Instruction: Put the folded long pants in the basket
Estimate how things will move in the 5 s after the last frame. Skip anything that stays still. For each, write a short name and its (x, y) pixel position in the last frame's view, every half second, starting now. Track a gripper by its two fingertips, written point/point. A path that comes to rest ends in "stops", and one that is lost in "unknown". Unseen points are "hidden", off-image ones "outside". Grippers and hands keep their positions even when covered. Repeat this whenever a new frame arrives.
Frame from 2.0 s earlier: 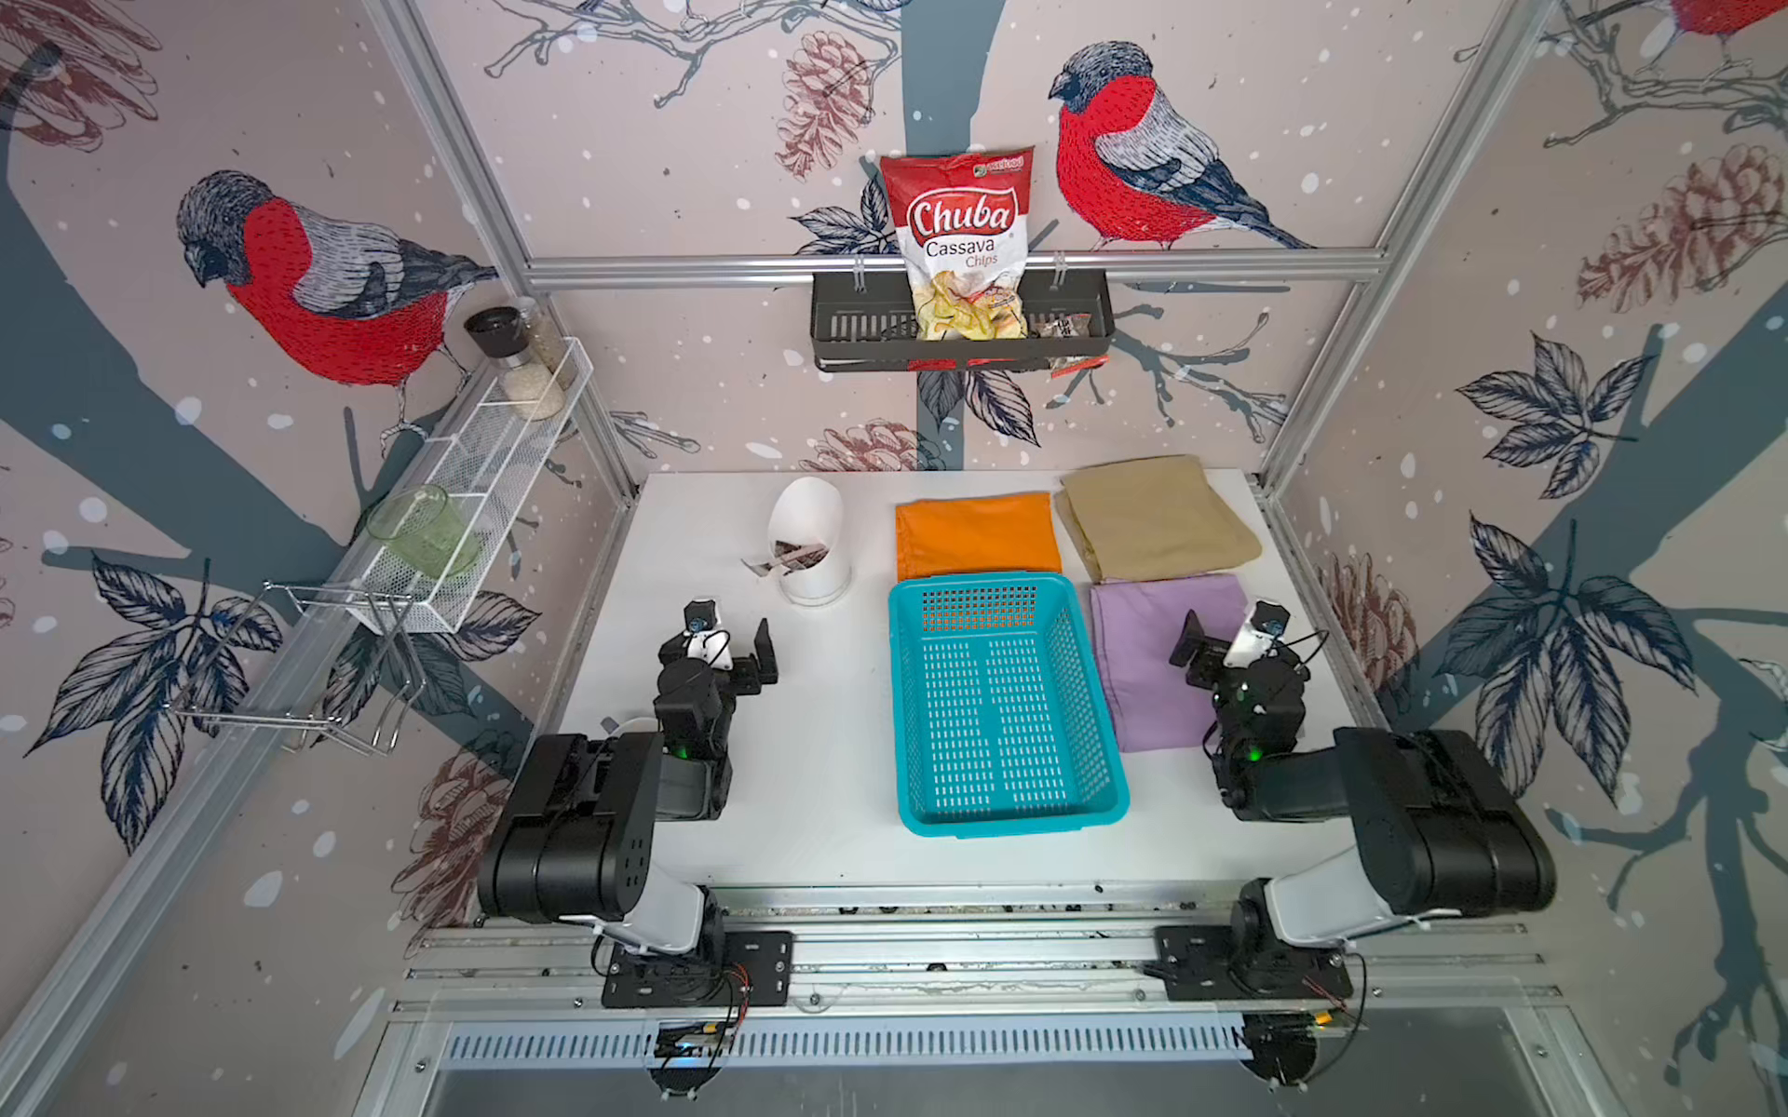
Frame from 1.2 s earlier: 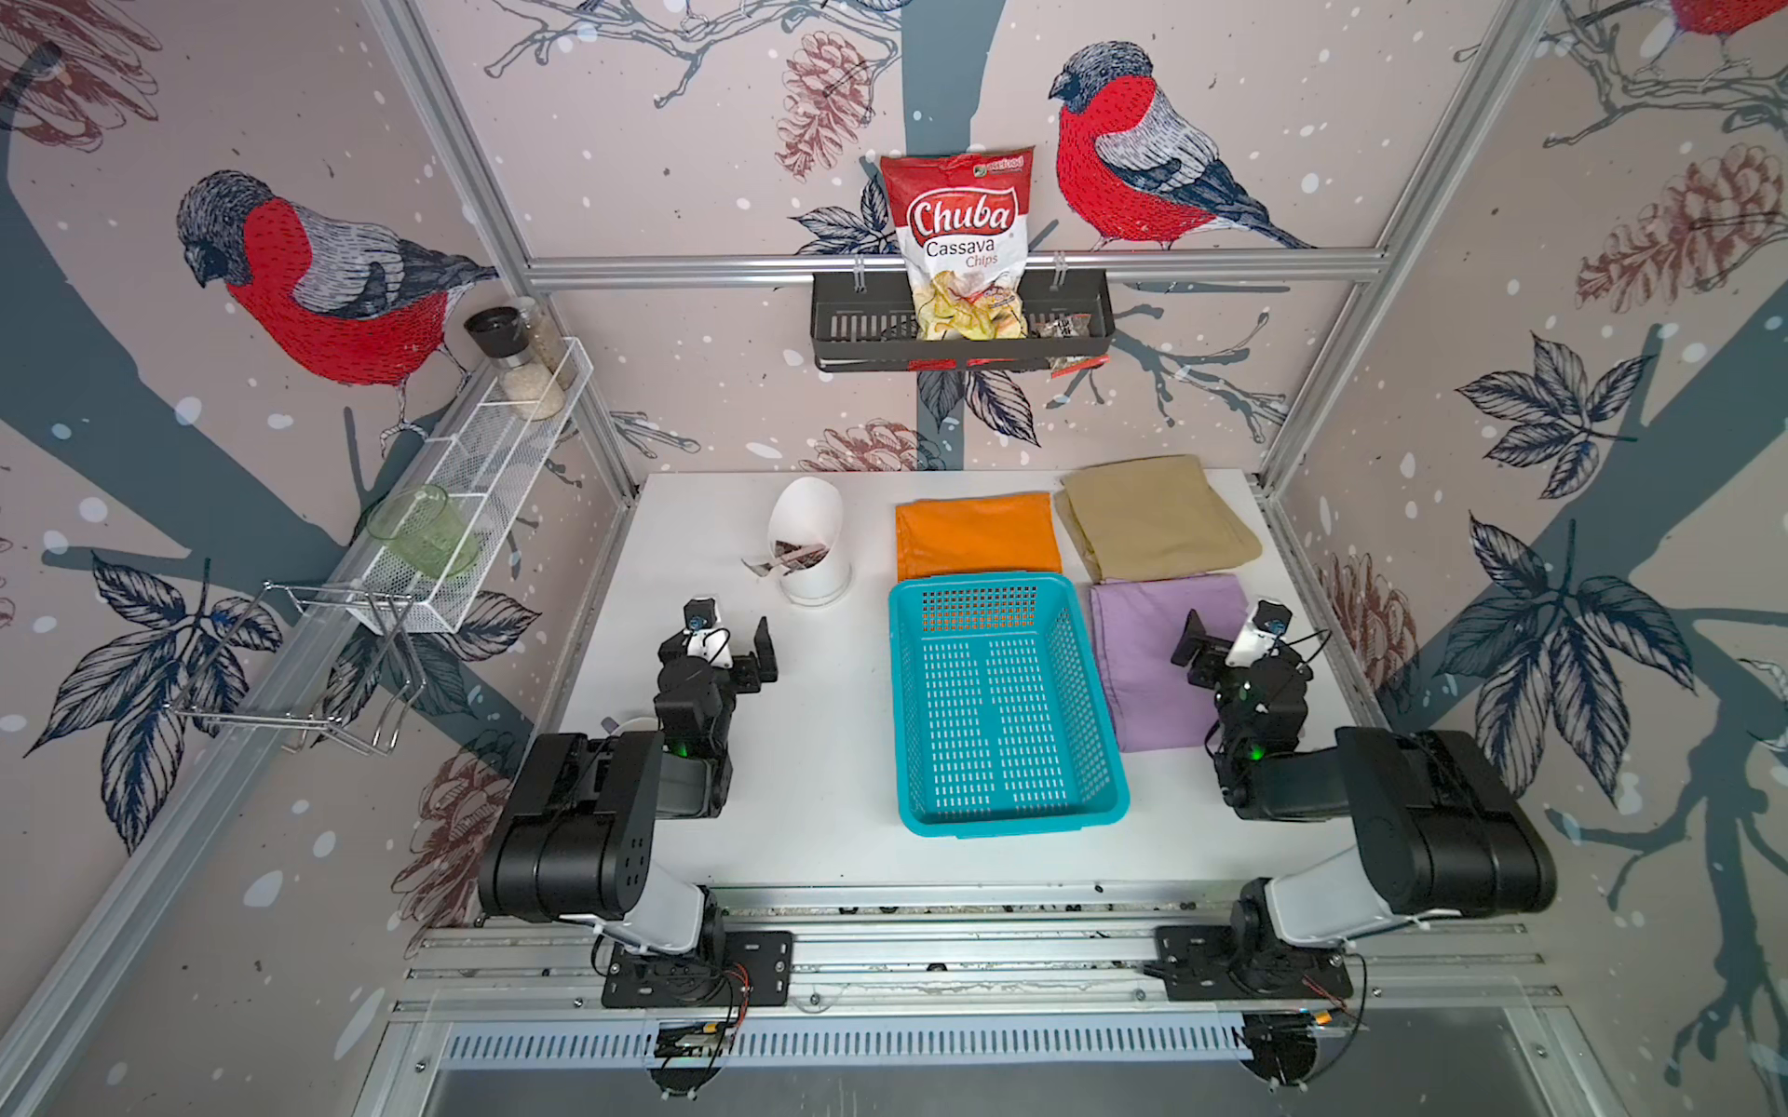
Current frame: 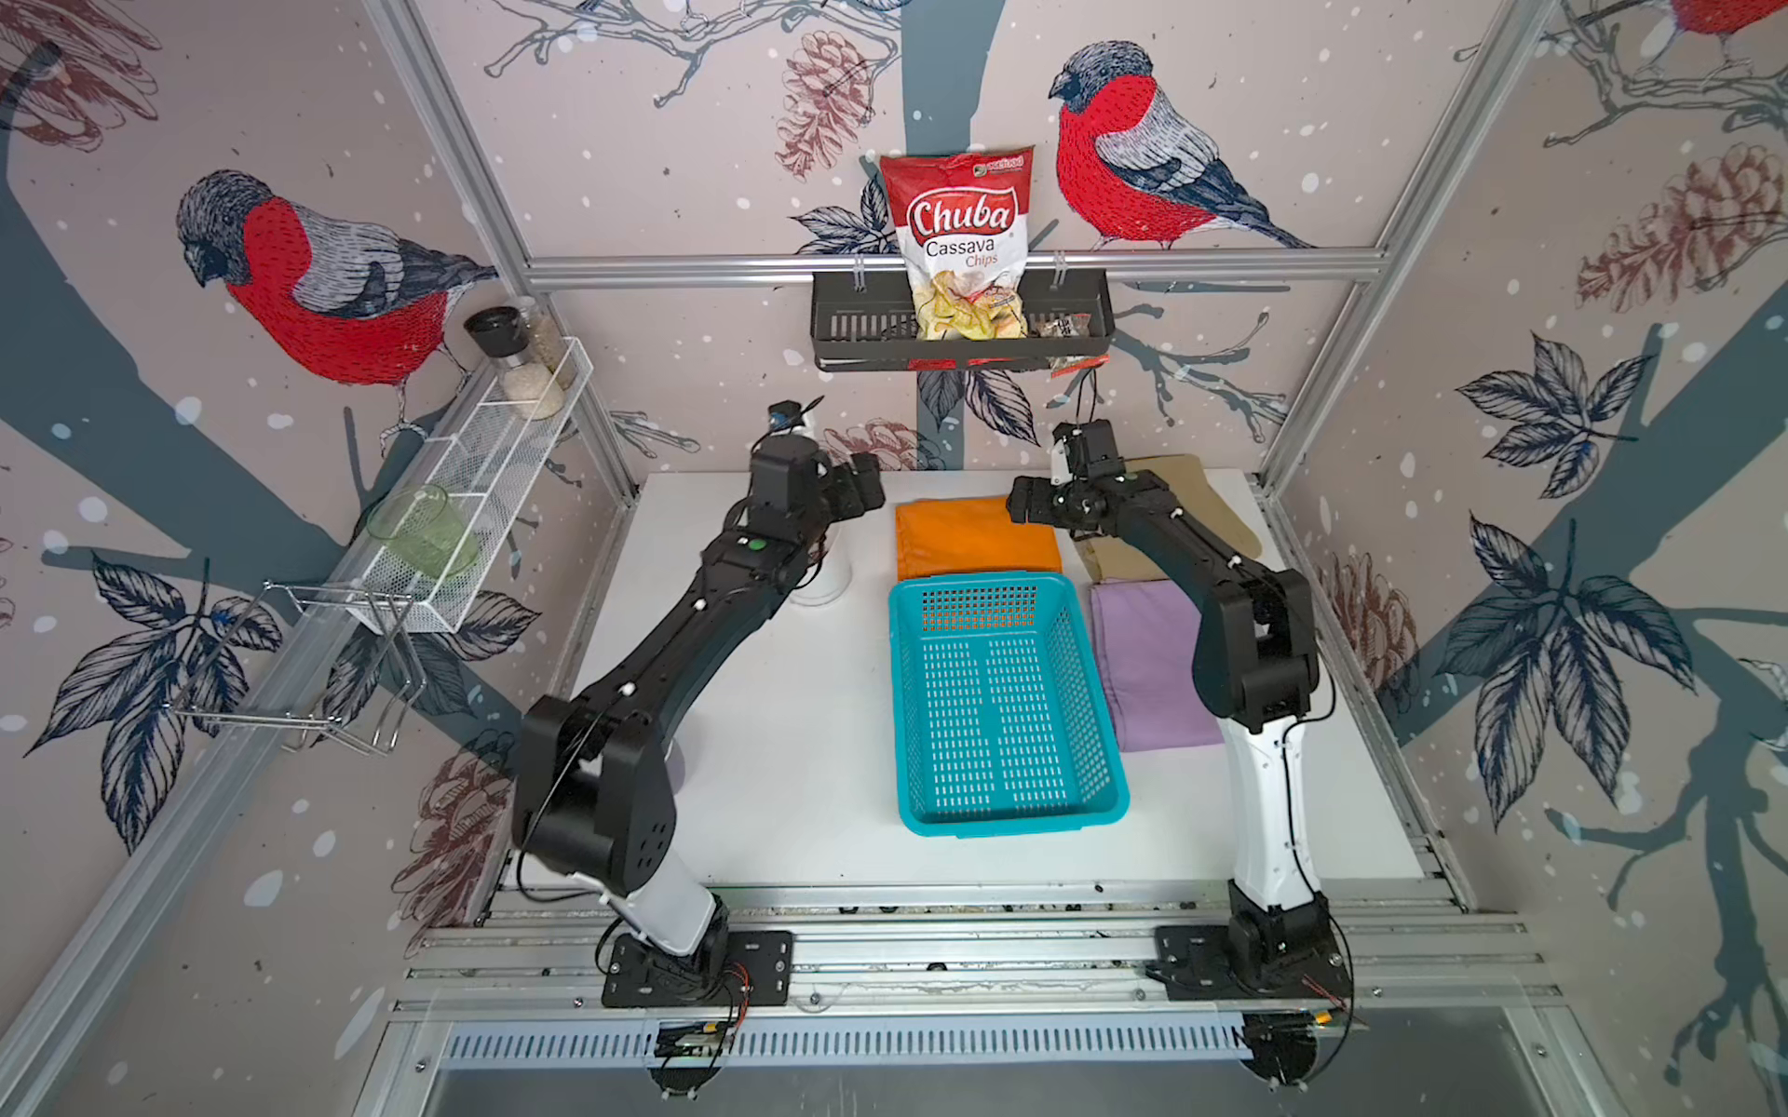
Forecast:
orange folded pants: (978, 536) (978, 536) (977, 536) (983, 540) (998, 542) (997, 534) (1006, 507) (1010, 513) (999, 588) (987, 657) (1002, 672)
robot's left gripper: (813, 475)/(874, 459) (912, 502)/(964, 490) (911, 513)/(962, 501) (912, 518)/(961, 507) (914, 554)/(959, 543) (947, 542)/(952, 541) (964, 476)/(971, 473) (974, 446)/(981, 442) (949, 544)/(958, 542) (926, 629)/(936, 628) (943, 648)/(952, 647)
robot's right gripper: (1008, 503)/(1057, 509) (1013, 534)/(1056, 548) (1009, 529)/(1039, 541) (1038, 536)/(1044, 540) (1035, 538)/(1043, 542) (1033, 535)/(1040, 539) (1042, 486)/(1048, 490) (1069, 447)/(1076, 451) (1039, 537)/(1048, 539) (1020, 613)/(1030, 614) (1037, 629)/(1048, 630)

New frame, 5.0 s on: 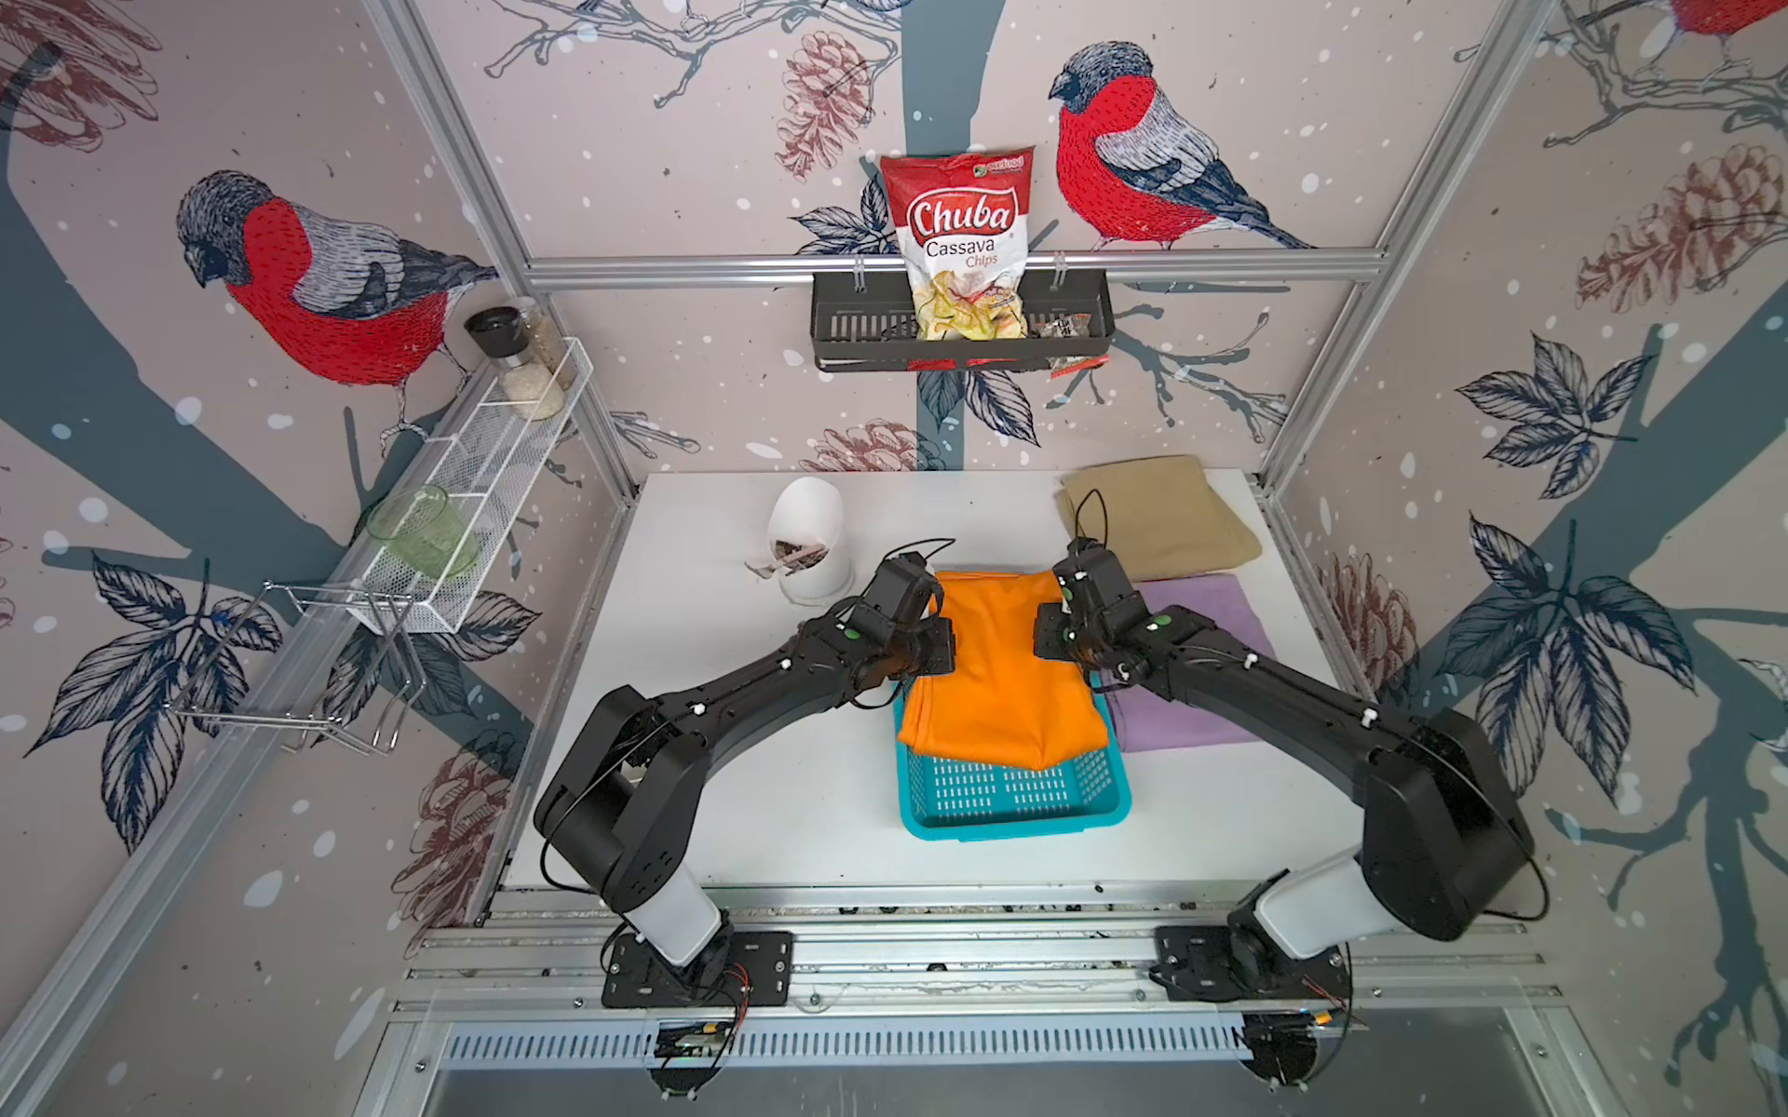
tan folded pants: (1154, 519) (1154, 519) (1154, 519) (1154, 519) (1154, 519) (1150, 520) (1116, 523) (1069, 527) stops
robot's left gripper: (943, 647)/(953, 646) (938, 666)/(948, 666) (911, 628)/(975, 624) (893, 568)/(950, 553) (975, 484)/(1031, 480) (966, 503)/(1014, 492) (973, 533)/(1018, 519) (964, 555)/(1009, 538) stops
robot's right gripper: (1038, 626)/(1049, 627) (1024, 655)/(1035, 656) (994, 619)/(1037, 622) (1054, 574)/(1098, 582) (1128, 527)/(1138, 531) (1134, 515)/(1135, 515) (1075, 531)/(1077, 531) (1024, 539)/(1026, 539) (1075, 493)/(1111, 510) (1127, 510)/(1165, 532) (1073, 520)/(1103, 536)

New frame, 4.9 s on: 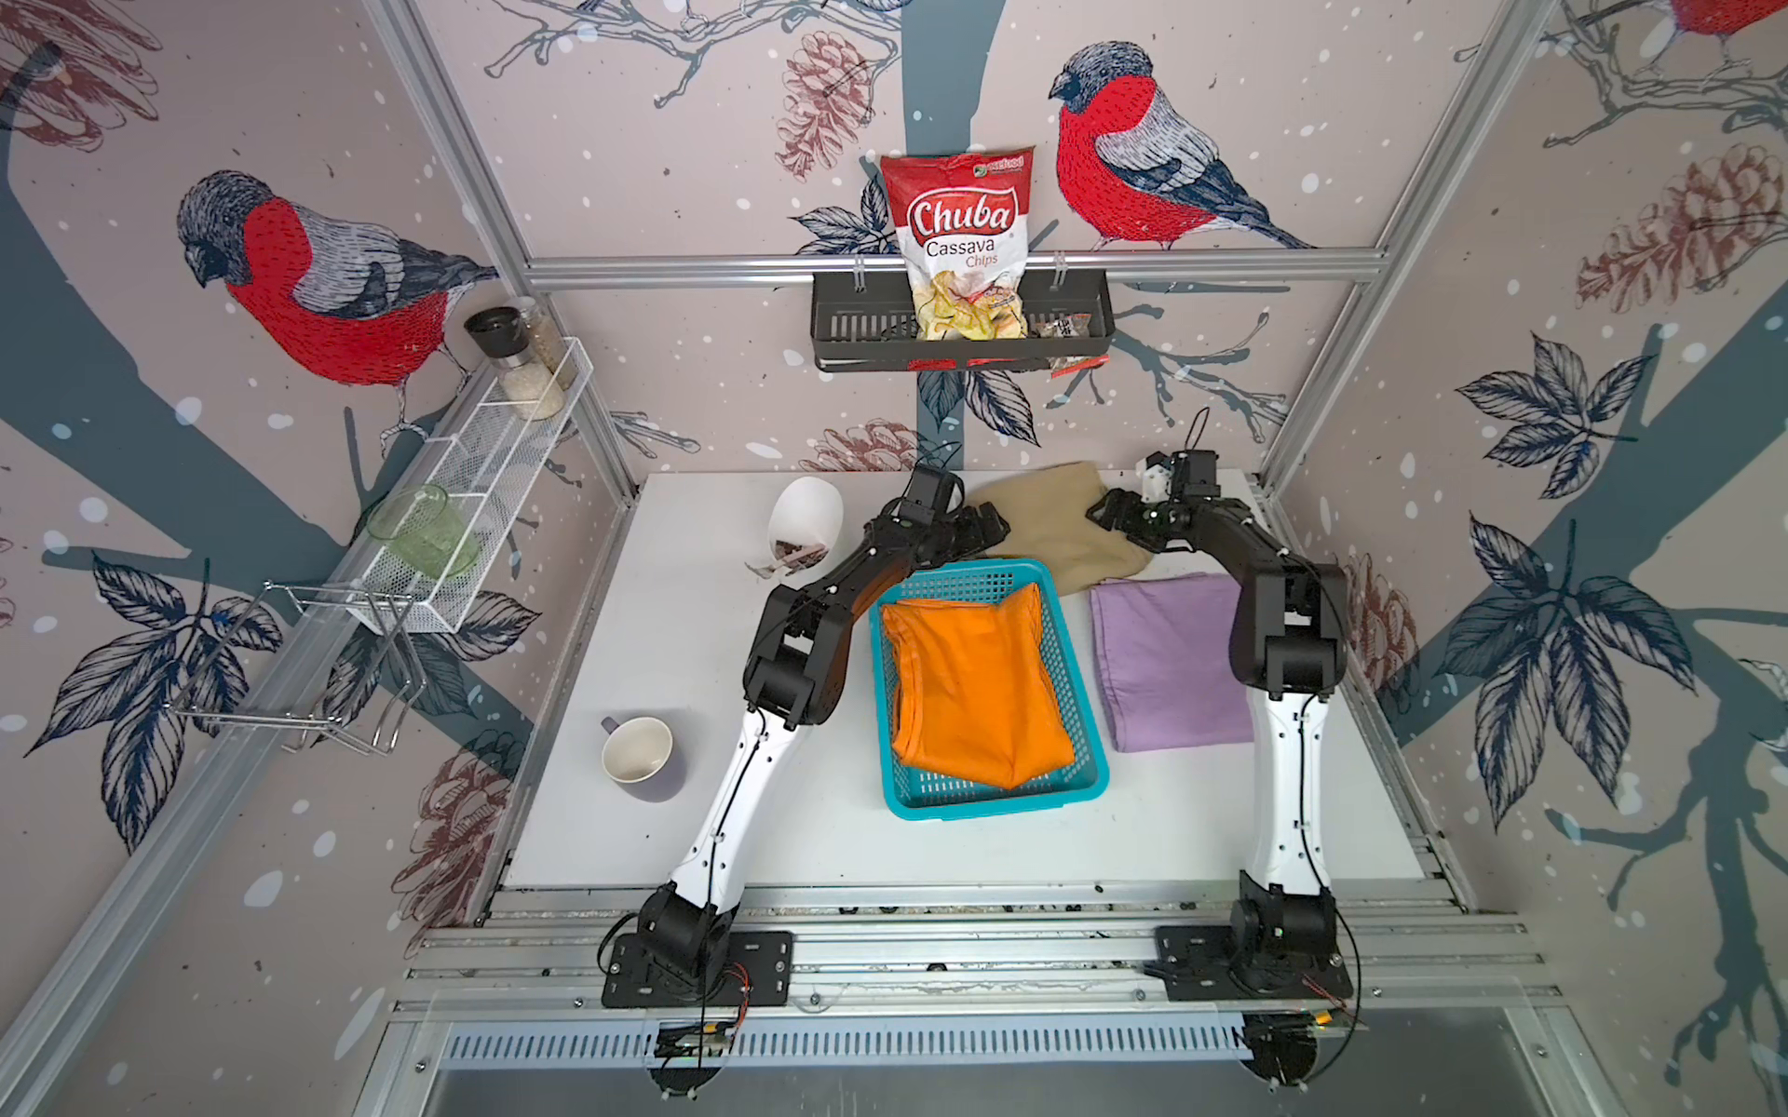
tan folded pants: (1059, 528) (1038, 528) (1028, 528) (1030, 499) (1024, 477) (1005, 505) (984, 561) (974, 610) (974, 662) (977, 681) (978, 684)
robot's left gripper: (965, 550)/(1008, 529) (967, 543)/(1002, 524) (987, 536)/(993, 533) (985, 502)/(990, 498) (988, 445)/(994, 441) (972, 485)/(979, 482) (949, 545)/(957, 543) (929, 598)/(937, 596) (922, 656)/(931, 655) (889, 661)/(951, 649) (922, 592)/(930, 591)
robot's right gripper: (1085, 517)/(1116, 534) (1072, 526)/(1092, 539) (1071, 536)/(1075, 539) (1077, 487)/(1081, 491) (1079, 462)/(1083, 466) (1051, 497)/(1055, 501) (1026, 540)/(1032, 543) (1023, 591)/(1029, 593) (1020, 648)/(1027, 650) (1011, 631)/(1058, 641) (988, 627)/(990, 627)

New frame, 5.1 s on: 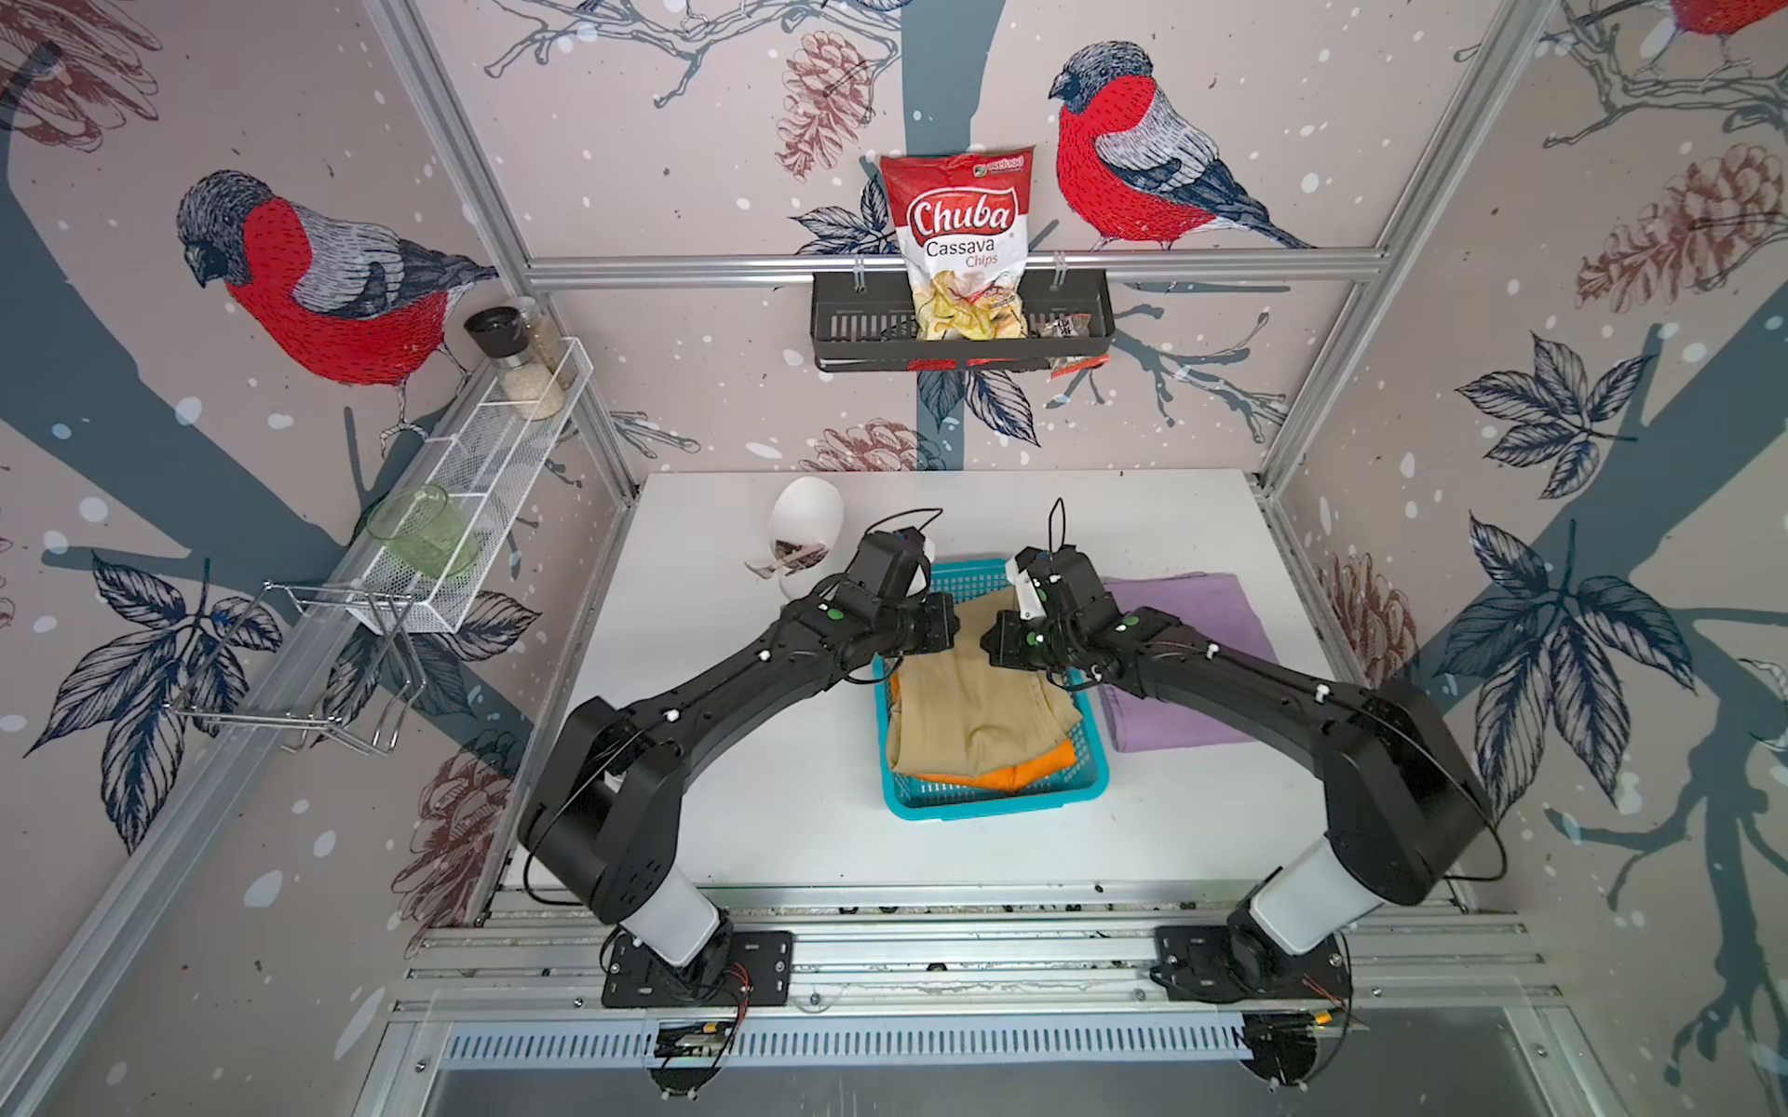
purple folded pants: (1187, 662) (1187, 662) (1187, 662) (1187, 659) (1181, 636) (1179, 634) (1179, 634) (1179, 634) (1152, 625) (1126, 608) (1104, 575)
robot's left gripper: (952, 623)/(956, 622) (932, 654)/(935, 654) (1001, 534)/(1017, 533) (1115, 564)/(1139, 559) (1088, 590)/(1120, 583) (1086, 577)/(1123, 571) (1066, 578)/(1105, 576) (1052, 572)/(1092, 572) (1051, 569)/(1090, 566) (1003, 533)/(1040, 526) (978, 541)/(1018, 532)
robot's right gripper: (983, 640)/(986, 641) (992, 633)/(994, 633) (1114, 610)/(1131, 619) (1137, 662)/(1153, 673) (1123, 623)/(1139, 635) (1199, 581)/(1238, 616) (1244, 618)/(1284, 667) (1233, 610)/(1270, 653) (1193, 611)/(1209, 625) (1173, 604)/(1176, 607) (1159, 568)/(1162, 571)

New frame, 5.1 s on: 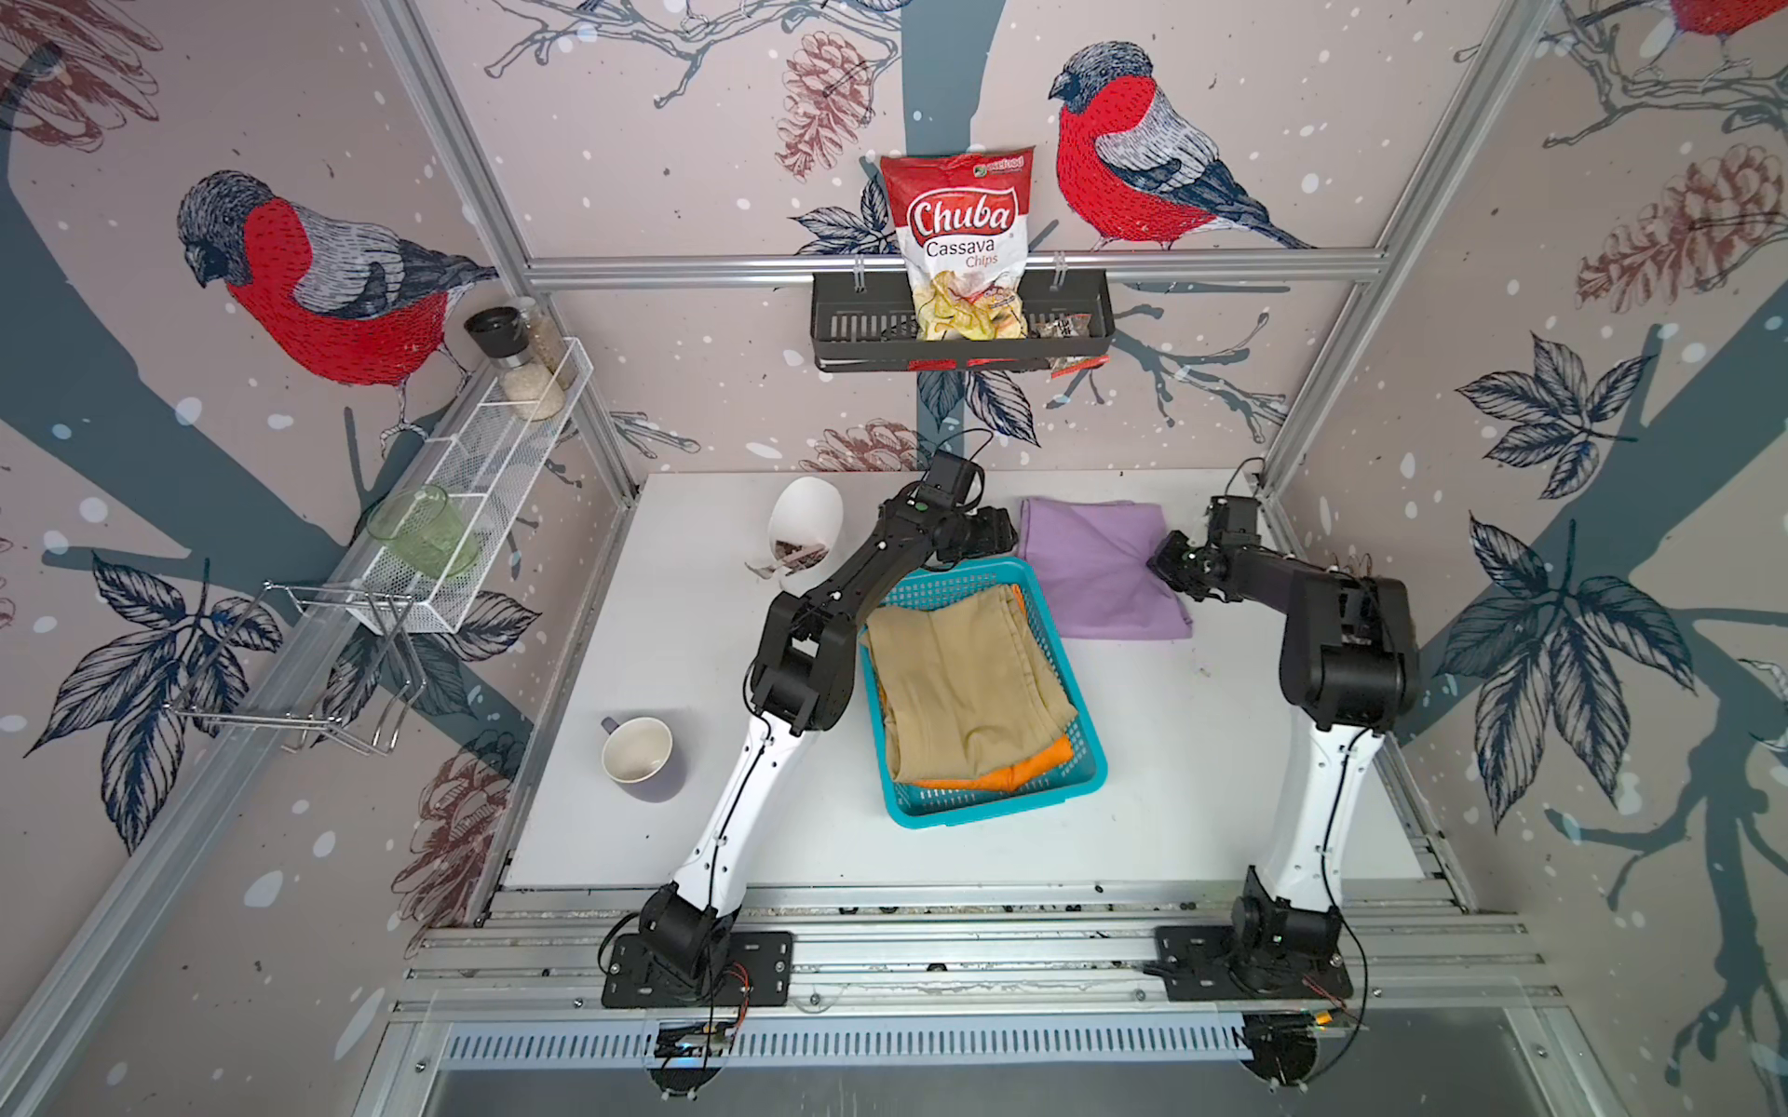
purple folded pants: (1101, 570) (1081, 561) (1081, 561) (1086, 560) (1104, 545) (1117, 513) (1112, 515) (1041, 581) (982, 653) (977, 667) (975, 670)
robot's left gripper: (978, 546)/(1017, 537) (967, 559)/(1006, 549) (993, 555)/(1028, 541) (1021, 550)/(1024, 547) (1043, 517)/(1047, 513) (1050, 478)/(1054, 474) (1054, 478)/(1059, 474) (983, 541)/(989, 538) (914, 623)/(921, 620) (900, 647)/(907, 644) (849, 571)/(903, 556)
robot's right gripper: (1147, 563)/(1150, 566) (1118, 555)/(1121, 557) (1115, 552)/(1118, 555) (1116, 552)/(1119, 554) (1155, 512)/(1157, 514) (1173, 472)/(1176, 475) (1159, 477)/(1162, 479) (1062, 520)/(1066, 522) (1009, 599)/(1013, 600) (1017, 622)/(1023, 623) (1028, 535)/(1088, 548)

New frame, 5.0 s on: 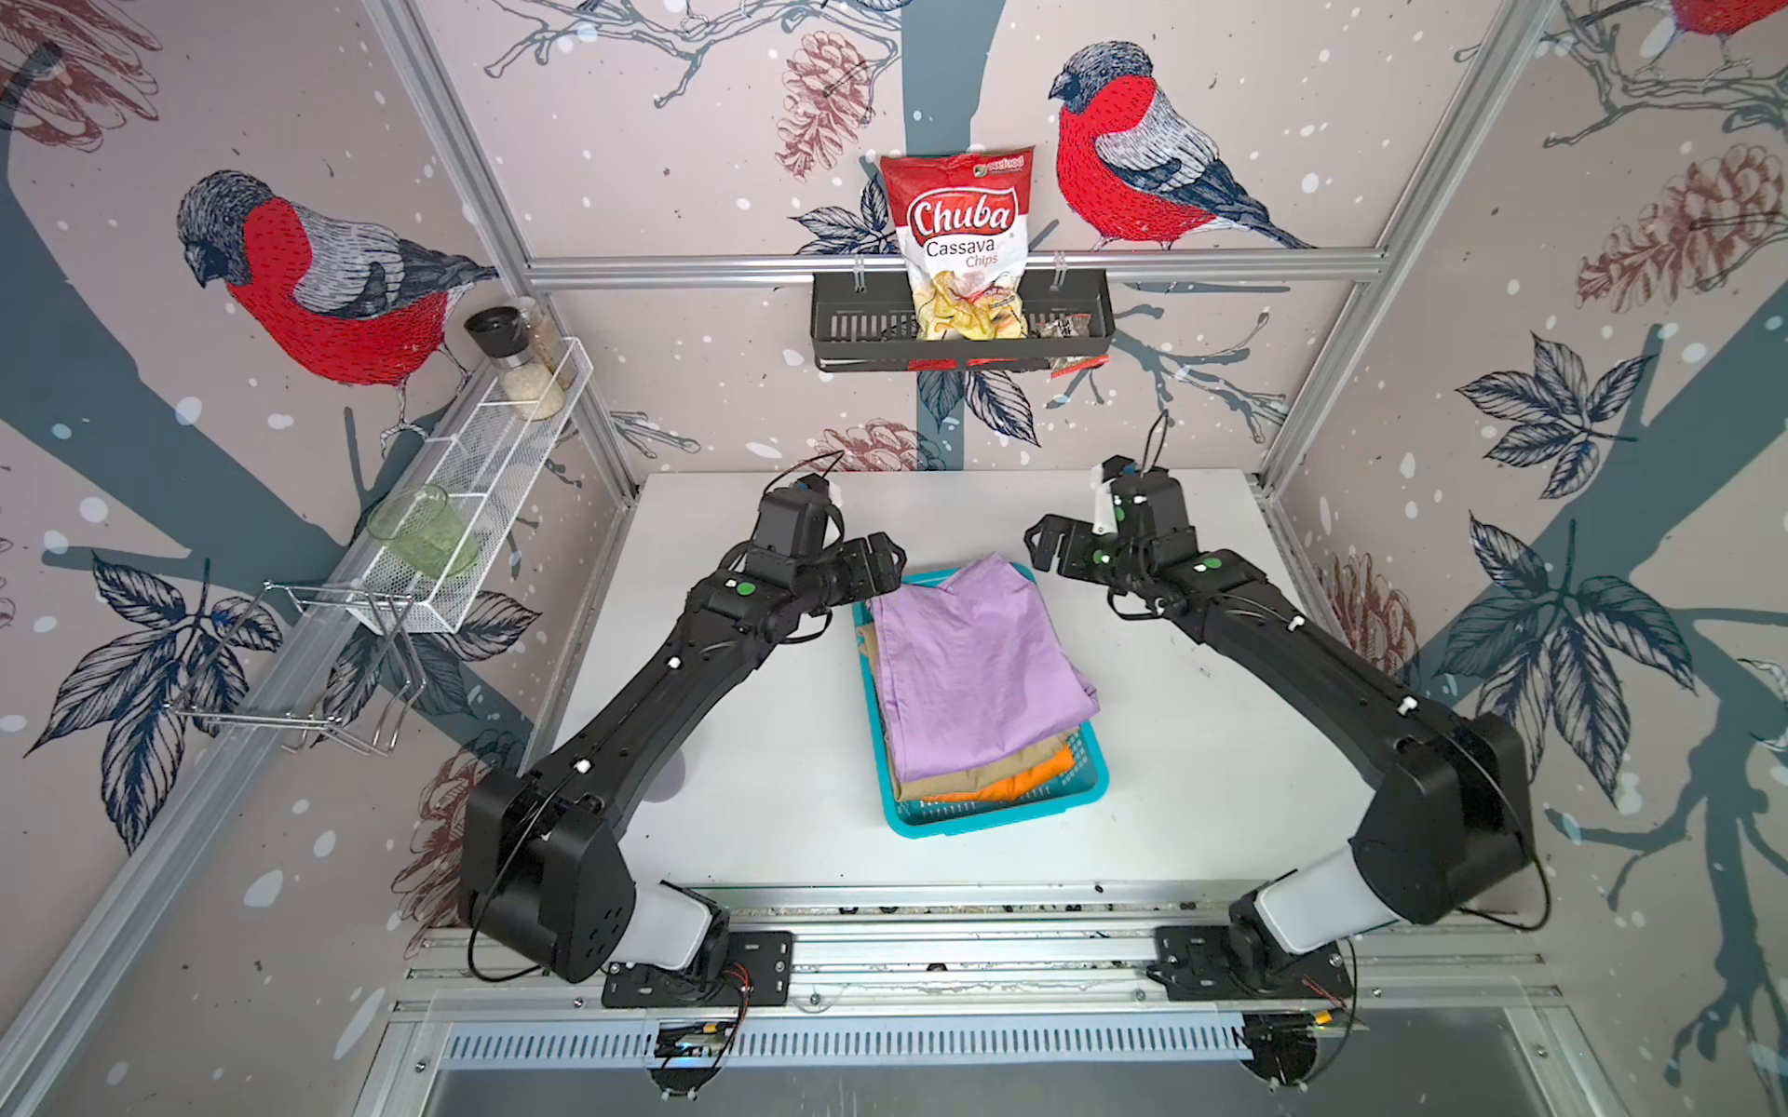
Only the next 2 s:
robot's left gripper: (849, 571)/(903, 556) (768, 584)/(830, 583) (766, 594)/(827, 605) (733, 618)/(796, 627) (700, 637)/(767, 635)
robot's right gripper: (1028, 535)/(1088, 548) (1157, 585)/(1220, 603) (1154, 618)/(1222, 624) (1180, 623)/(1247, 632) (1178, 620)/(1246, 628)

